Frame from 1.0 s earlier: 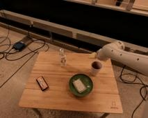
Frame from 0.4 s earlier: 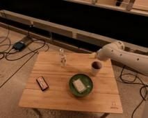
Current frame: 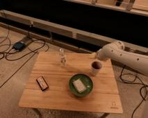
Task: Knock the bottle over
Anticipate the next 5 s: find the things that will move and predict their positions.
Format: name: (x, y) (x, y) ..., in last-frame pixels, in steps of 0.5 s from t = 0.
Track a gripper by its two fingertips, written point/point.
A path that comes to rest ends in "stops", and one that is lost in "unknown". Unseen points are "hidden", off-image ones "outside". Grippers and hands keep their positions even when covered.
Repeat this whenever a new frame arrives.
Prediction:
robot's right gripper: (88, 58)/(102, 61) (88, 58)/(102, 61) (88, 58)/(102, 61) (85, 56)/(99, 57) (77, 51)/(91, 51) (72, 51)/(84, 50) (64, 54)/(75, 50) (59, 56)/(69, 50) (55, 56)/(64, 50) (54, 57)/(62, 51) (55, 60)/(63, 54)

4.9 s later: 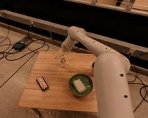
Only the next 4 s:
small white bottle: (63, 58) (61, 61) (62, 62) (62, 62) (62, 62) (62, 62) (62, 62) (65, 61) (67, 60)
robot's right gripper: (55, 60)/(63, 53) (55, 62)/(62, 57) (56, 65)/(62, 60) (57, 62)/(64, 56) (54, 59)/(61, 52) (53, 62)/(59, 55) (55, 65)/(61, 58) (58, 65)/(63, 60) (60, 61)/(66, 55)

